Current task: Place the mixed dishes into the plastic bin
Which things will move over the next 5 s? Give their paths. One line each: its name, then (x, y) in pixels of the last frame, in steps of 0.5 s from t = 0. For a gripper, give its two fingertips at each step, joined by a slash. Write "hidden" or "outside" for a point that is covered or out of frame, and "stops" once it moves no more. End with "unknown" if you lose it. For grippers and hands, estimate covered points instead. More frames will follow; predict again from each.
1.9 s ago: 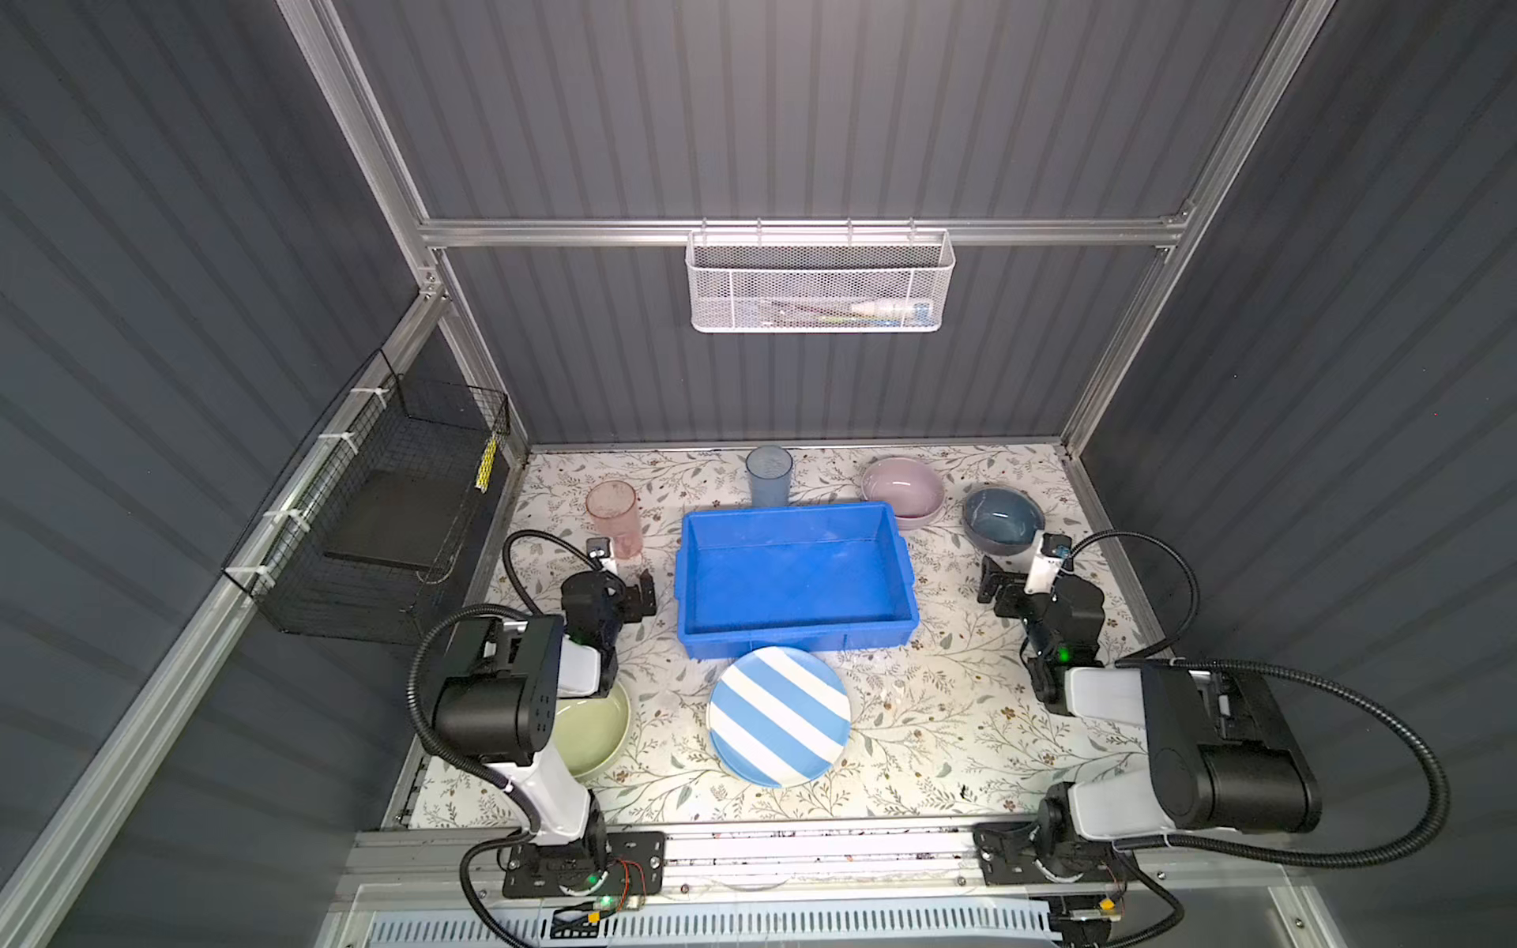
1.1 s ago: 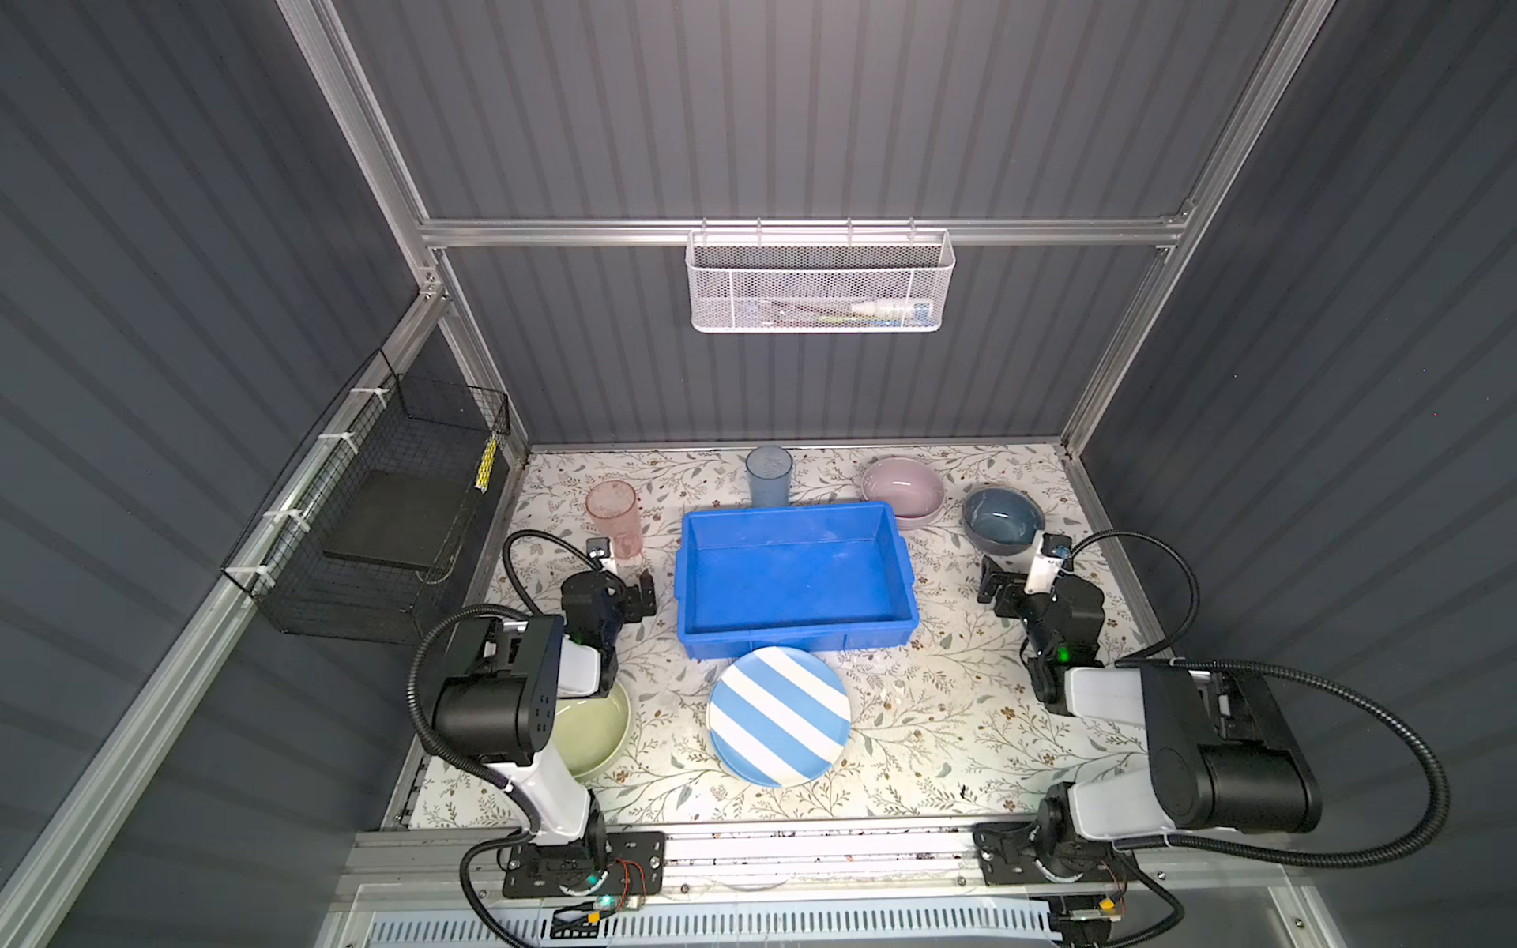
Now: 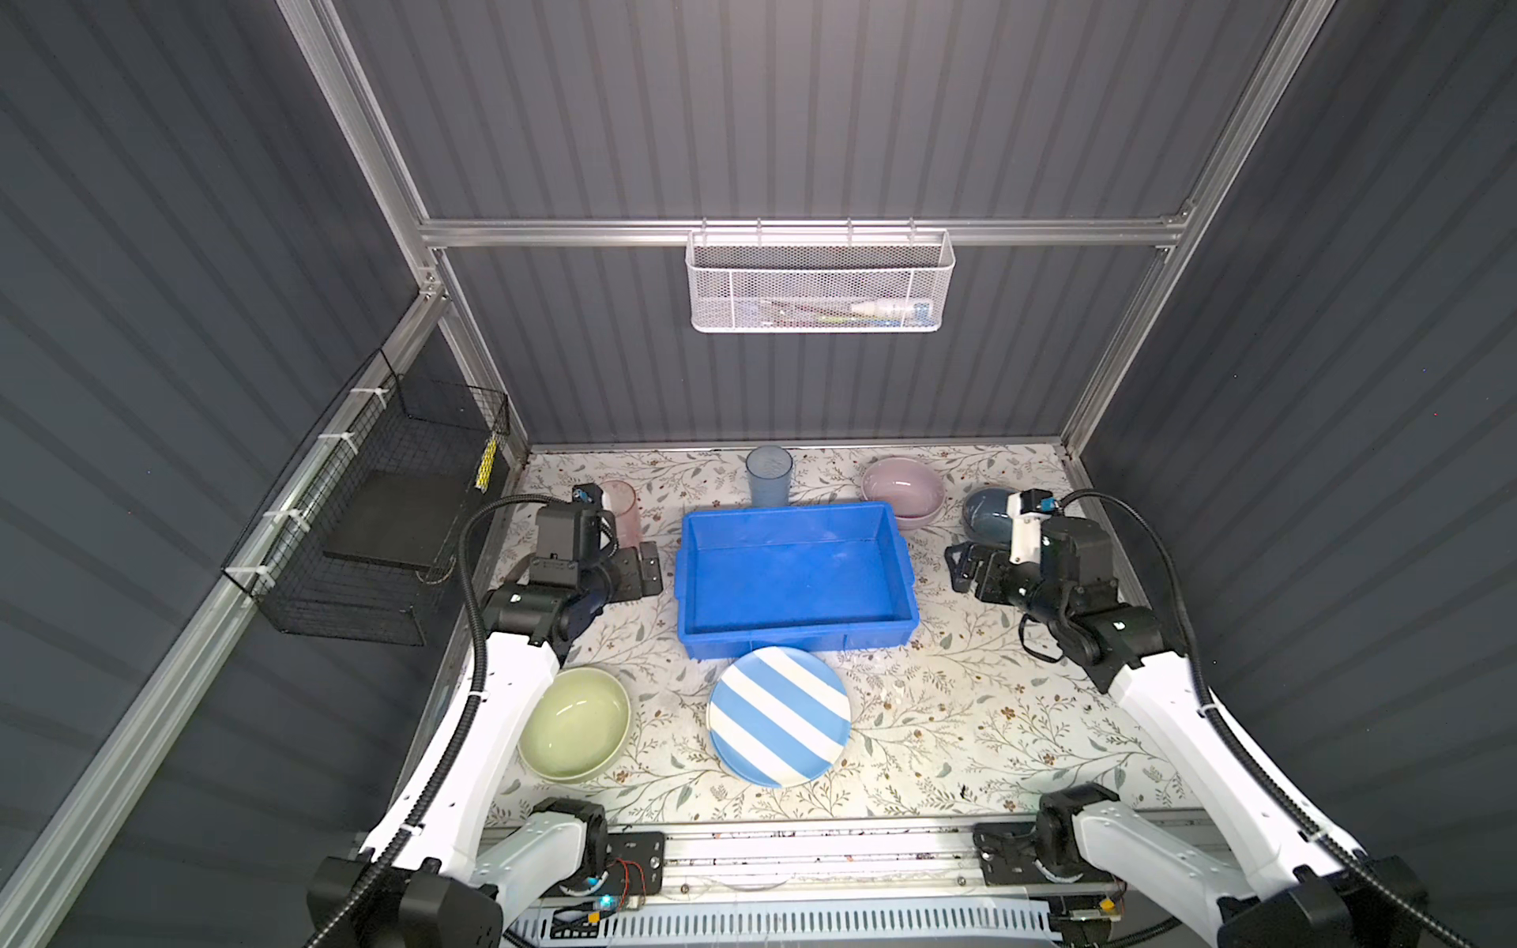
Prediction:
blue and white striped plate: (777, 716) (777, 716) (777, 716) (777, 716) (777, 716) (780, 716) (782, 713) (782, 710) (779, 706) (783, 704) (791, 671)
robot's left gripper: (594, 566)/(657, 558) (642, 638)/(686, 628) (681, 698)/(707, 690) (702, 711)/(719, 707) (704, 714)/(717, 711) (711, 717)/(718, 715) (714, 714)/(719, 713) (715, 714)/(719, 712) (715, 713)/(719, 712) (706, 714)/(718, 711) (676, 660)/(713, 655)
robot's right gripper: (949, 551)/(1004, 560) (896, 628)/(940, 632) (871, 664)/(907, 666) (854, 679)/(882, 681) (838, 697)/(862, 697) (827, 701)/(848, 700) (828, 700)/(848, 700) (829, 699)/(846, 700) (809, 682)/(820, 684) (818, 681)/(821, 681) (829, 667)/(831, 667)

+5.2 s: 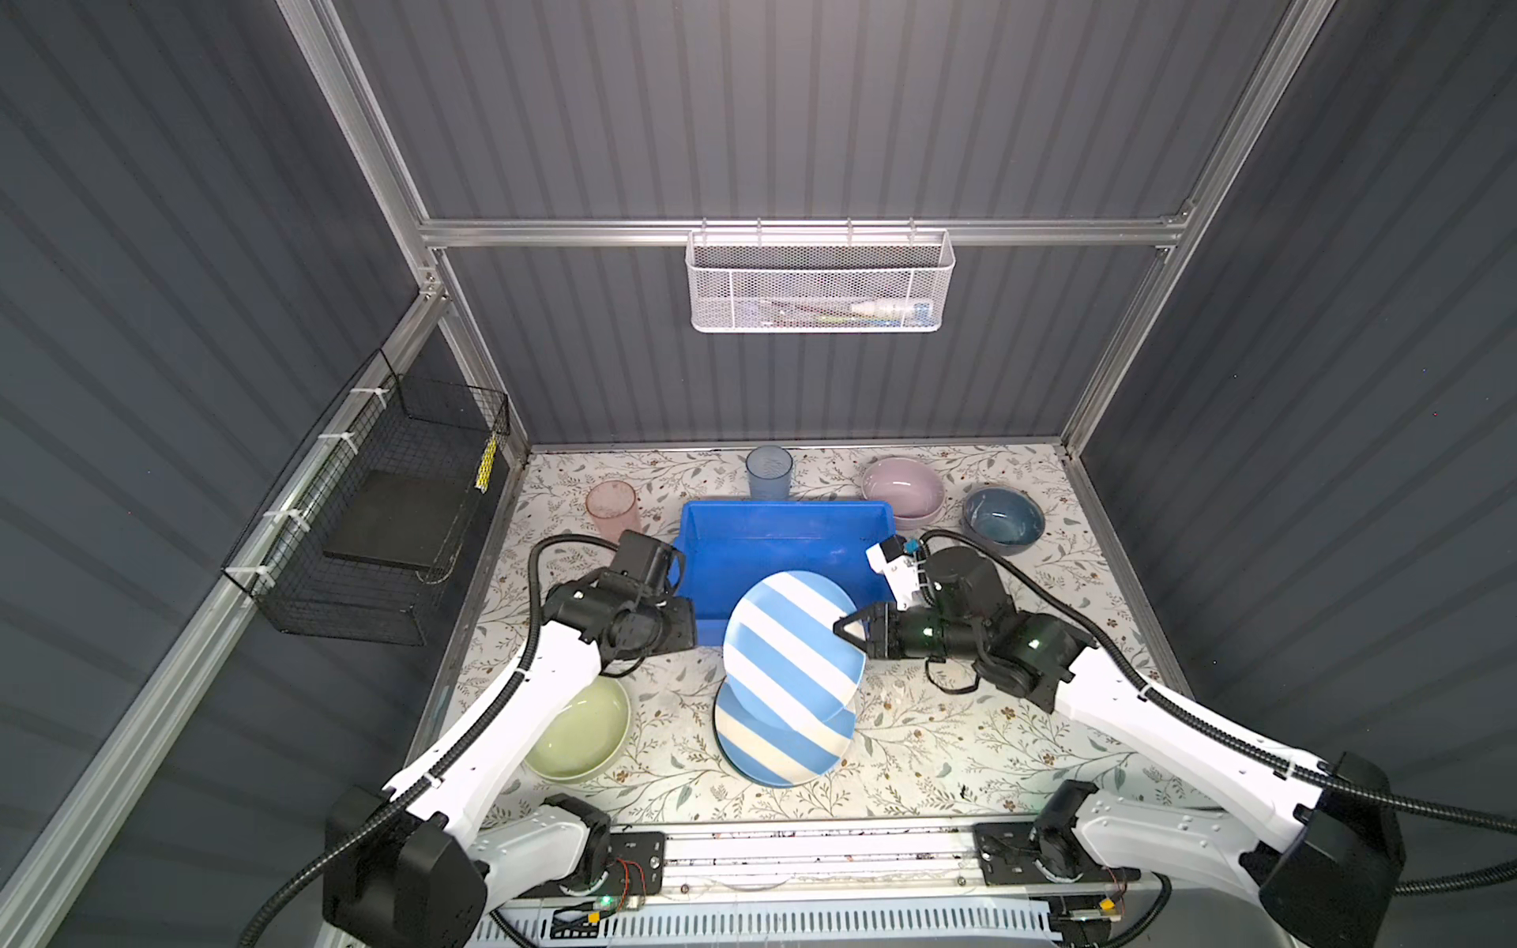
blue and white striped plate: (794, 649) (800, 564) (777, 555) (758, 566) (742, 566) (750, 574) stops
robot's left gripper: (656, 636)/(694, 629) (644, 602)/(673, 597) (667, 592)/(687, 589) (675, 596)/(691, 593) (678, 597)/(694, 594) (680, 597)/(696, 594) (680, 598)/(700, 594) (665, 588)/(696, 582) (668, 588)/(698, 583) (699, 653)/(722, 650) (708, 691)/(725, 690)
robot's right gripper: (835, 629)/(837, 629) (838, 535)/(840, 536) (809, 536)/(811, 537) (787, 555)/(789, 556) (772, 553)/(775, 554) (779, 564)/(792, 568) (782, 575)/(804, 581) (786, 561)/(818, 567) (805, 574)/(840, 576) (819, 661)/(850, 659) (835, 693)/(858, 693)

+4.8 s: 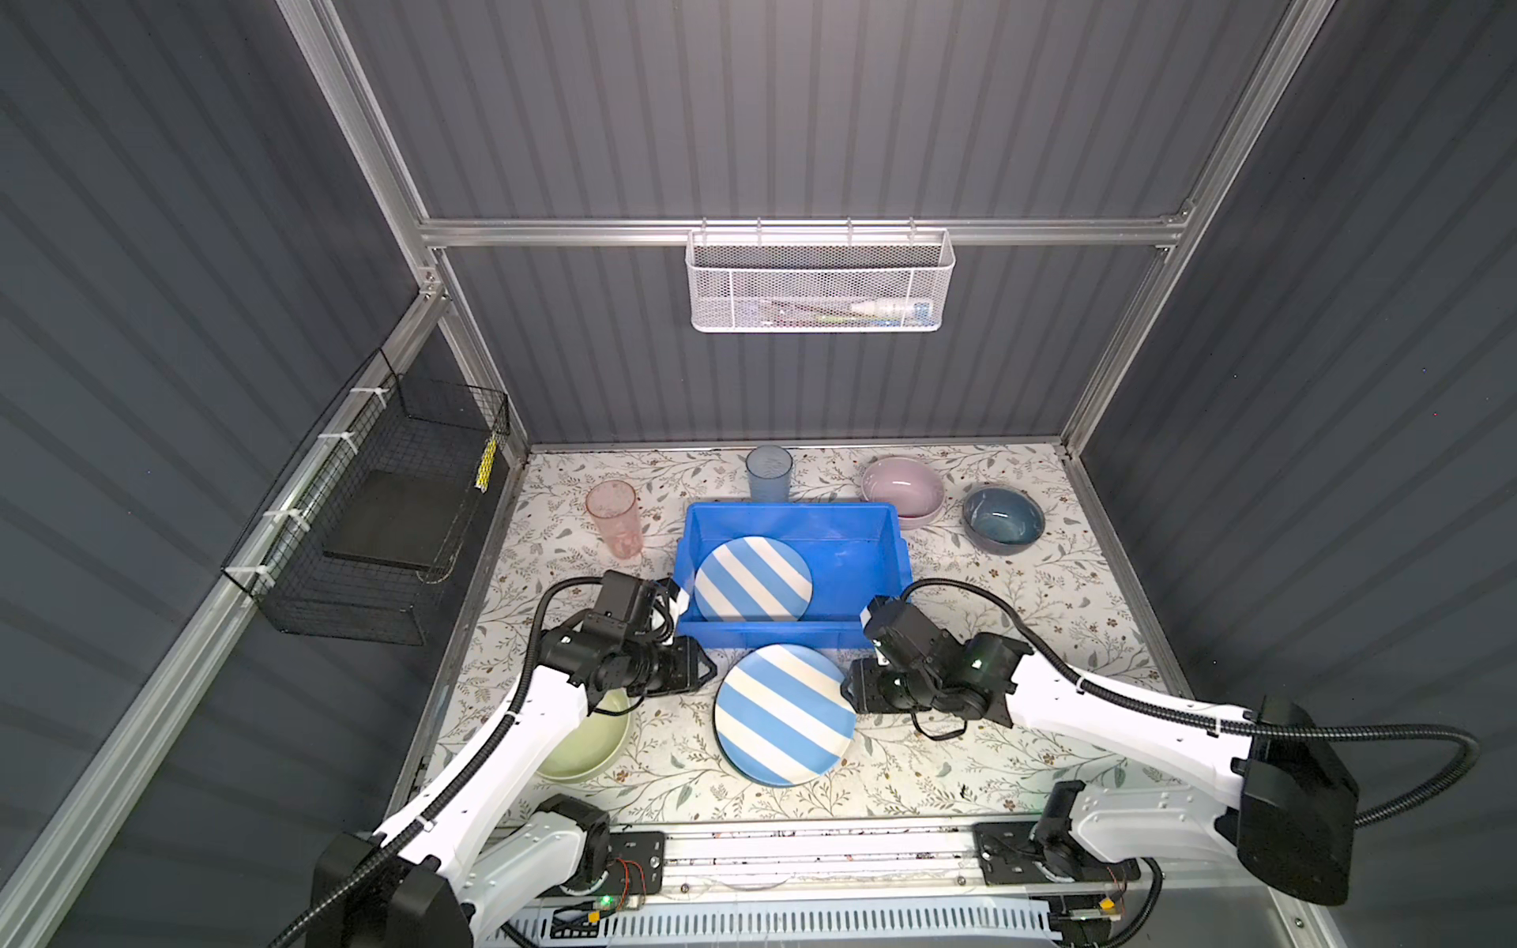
robot's left gripper: (697, 675)/(717, 672) (710, 701)/(724, 700) (715, 715)/(724, 715) (720, 716)/(726, 716) (700, 704)/(718, 704) (702, 708)/(713, 707) (710, 712)/(718, 711) stops
robot's right gripper: (842, 691)/(868, 690) (841, 700)/(862, 701) (839, 707)/(856, 709) (834, 706)/(849, 707) (833, 707)/(847, 709) (832, 706)/(847, 707) (833, 707)/(847, 709) (834, 705)/(847, 707) (836, 700)/(846, 703) (830, 691)/(841, 694) (827, 693)/(835, 694)

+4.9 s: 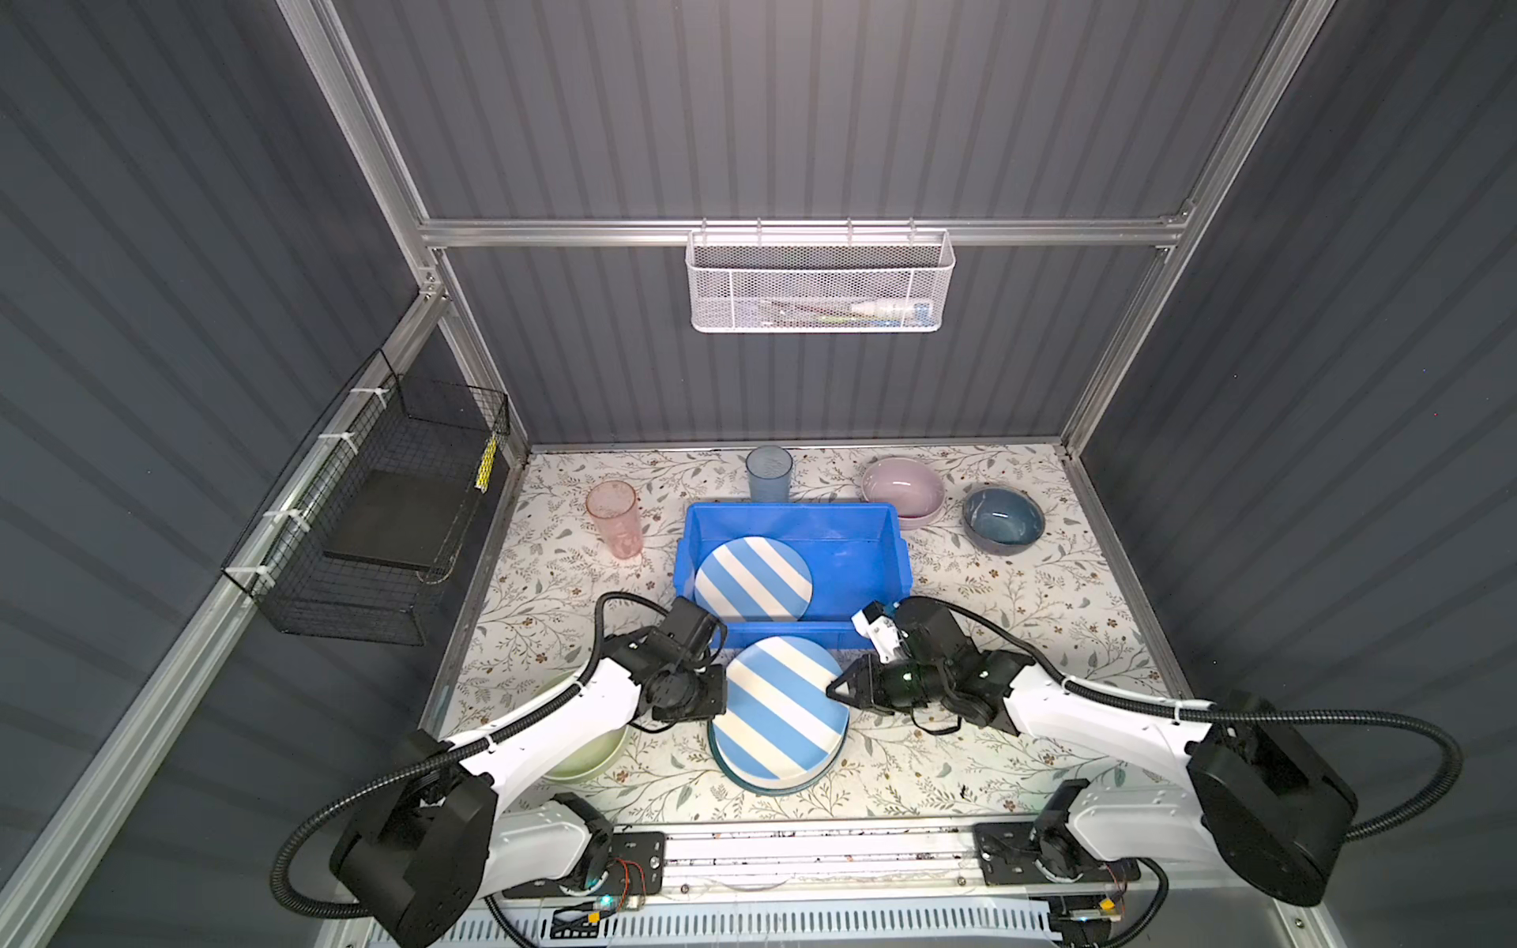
blue and white striped plate: (780, 706) (782, 706) (795, 709) (814, 677) (827, 593) (790, 557) (768, 560) (749, 569) stops
robot's left gripper: (714, 706)/(720, 706) (710, 709)/(719, 708) (689, 689)/(714, 687) (655, 638)/(692, 634) (642, 623)/(682, 620) (642, 623)/(684, 620) (640, 623)/(688, 620) (635, 626)/(686, 623) (632, 631)/(684, 627) (631, 635)/(684, 631) (634, 646)/(689, 642)
robot's right gripper: (827, 693)/(835, 695) (830, 691)/(833, 692) (844, 692)/(845, 692) (867, 663)/(868, 663) (880, 582)/(881, 583) (837, 544)/(839, 545) (812, 543)/(813, 544) (791, 562)/(793, 564) (785, 562)/(794, 567) (784, 568)/(801, 577) (791, 575)/(811, 581)

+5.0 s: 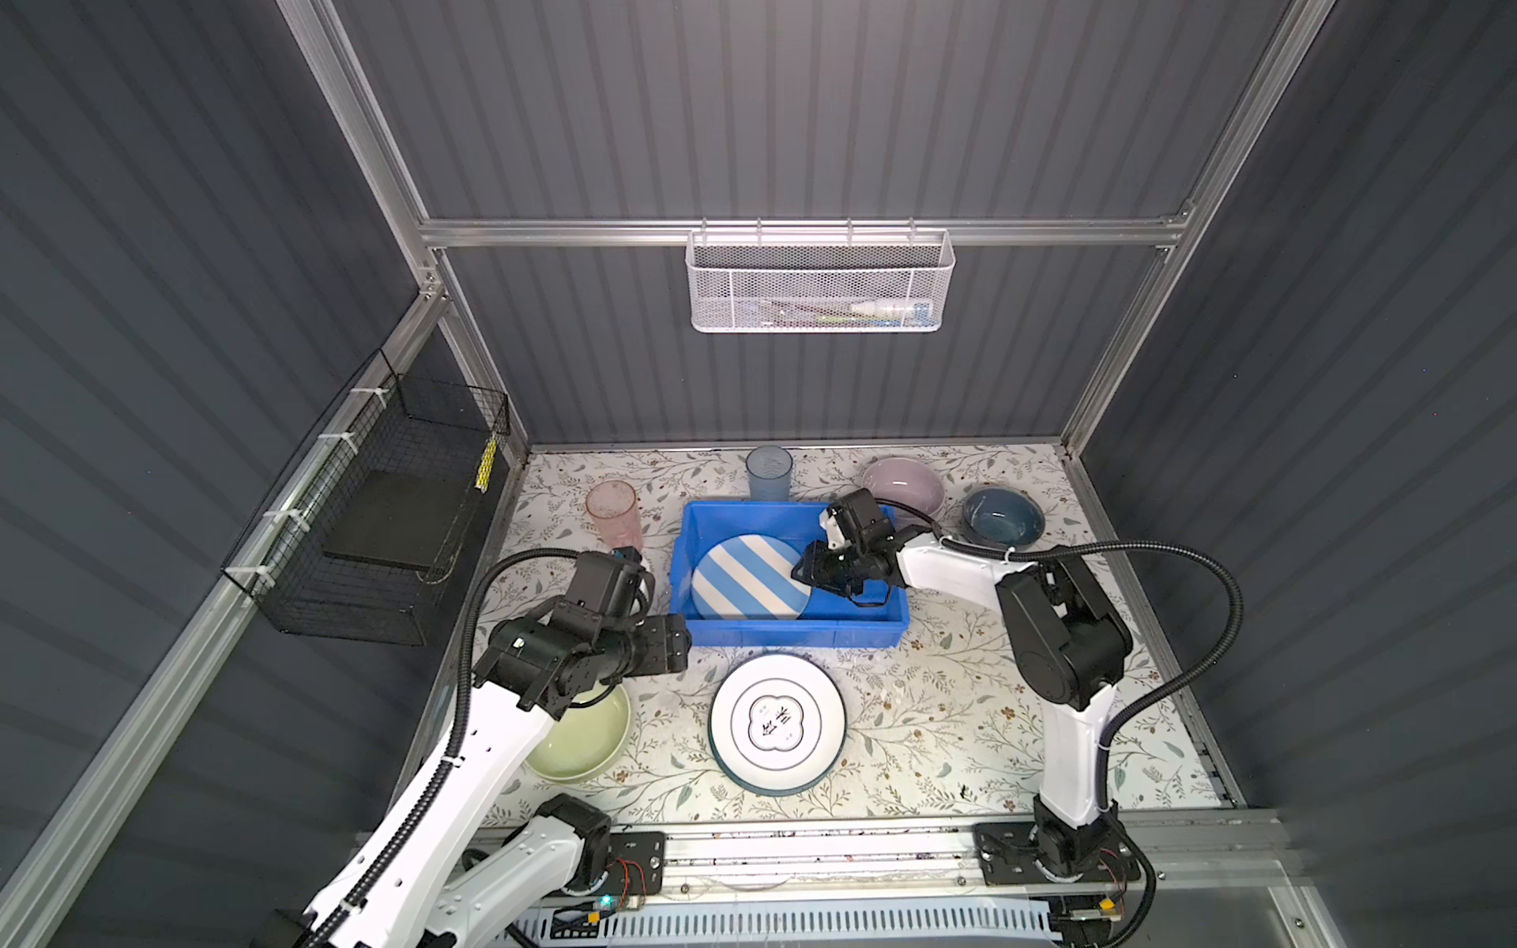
white plate with dark rim and emblem: (775, 723) (775, 723) (775, 723) (775, 723) (774, 723) (773, 723) (773, 721) (773, 718) (777, 714) (786, 719) (812, 686)
robot's left gripper: (634, 646)/(689, 641) (654, 663)/(707, 658) (677, 692)/(715, 687) (694, 705)/(723, 701) (705, 720)/(723, 718) (709, 723)/(719, 722) (709, 722)/(716, 721) (711, 722)/(717, 721) (716, 716)/(722, 715) (701, 706)/(724, 703) (681, 680)/(720, 677)
robot's right gripper: (790, 575)/(810, 582) (806, 563)/(830, 565) (829, 619)/(848, 617) (840, 697)/(857, 694) (837, 715)/(852, 713) (830, 712)/(843, 711) (828, 711)/(840, 711) (815, 709)/(827, 711) (818, 712)/(824, 713) (826, 713)/(829, 714) (855, 682)/(858, 683)

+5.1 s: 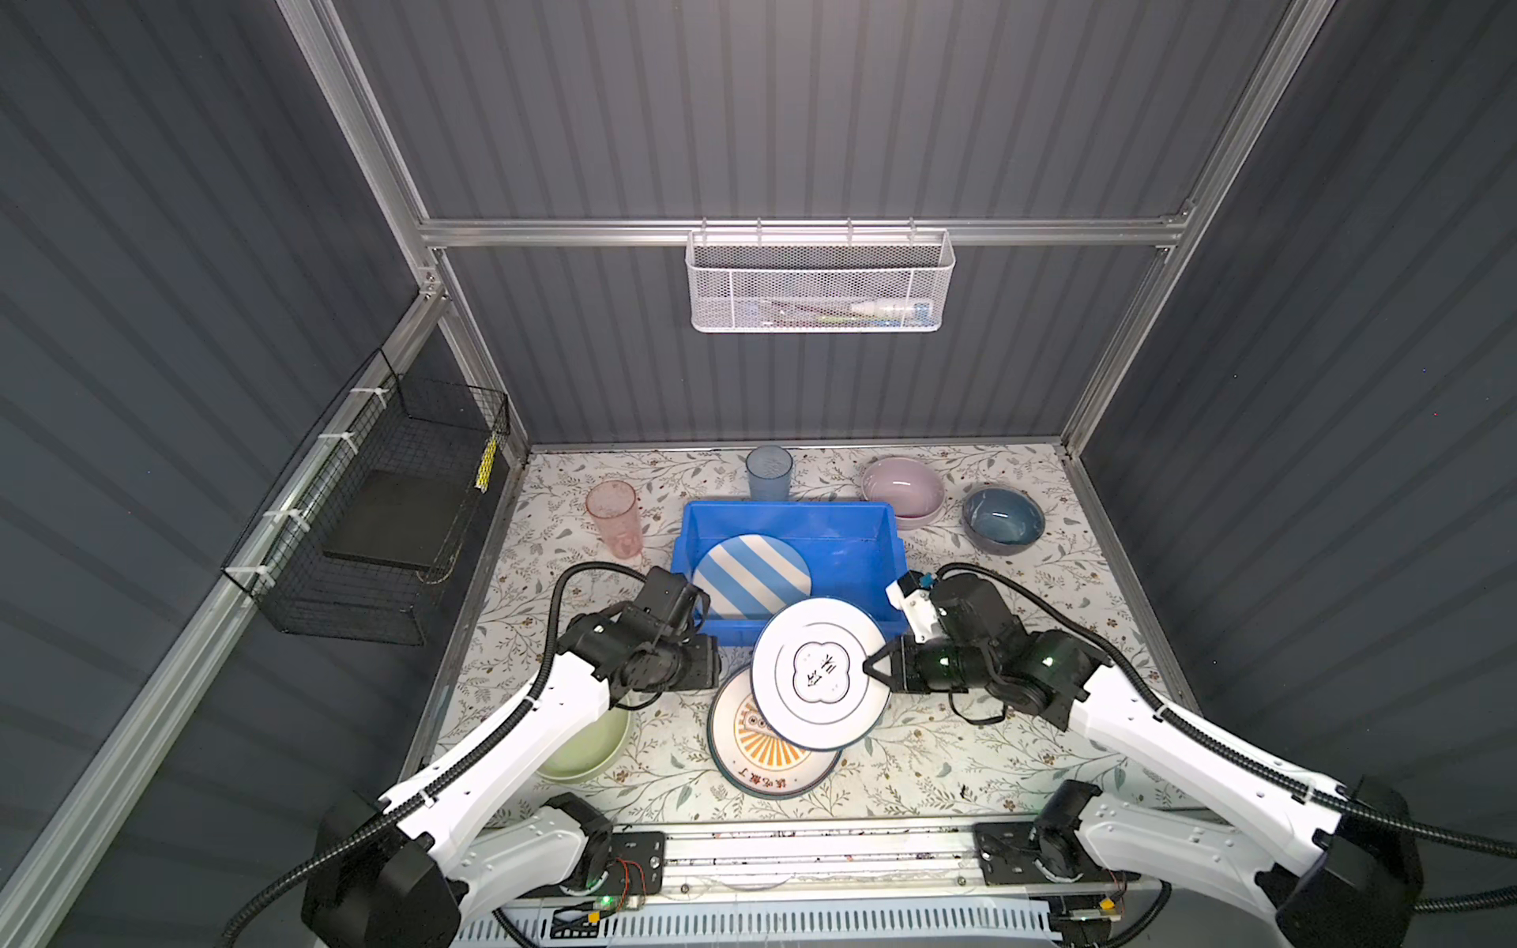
white plate with dark rim and emblem: (820, 673) (843, 617) (813, 562) (786, 546) (766, 551) (753, 569) stops
robot's left gripper: (680, 670)/(720, 668) (673, 651)/(718, 650) (671, 650)/(718, 648) (668, 649)/(717, 648) (667, 648)/(717, 648) (660, 648)/(714, 647) (657, 652)/(713, 651) (656, 654)/(711, 652) (649, 662)/(706, 659) (657, 668)/(713, 665) (675, 687)/(719, 684)
robot's right gripper: (865, 668)/(868, 668) (892, 618)/(895, 619) (856, 560)/(859, 561) (823, 548)/(825, 549) (800, 554)/(803, 556) (785, 568)/(789, 570) (780, 564)/(787, 569) (775, 570)/(796, 578) (786, 570)/(816, 576) (817, 550)/(854, 552) (864, 634)/(898, 634)

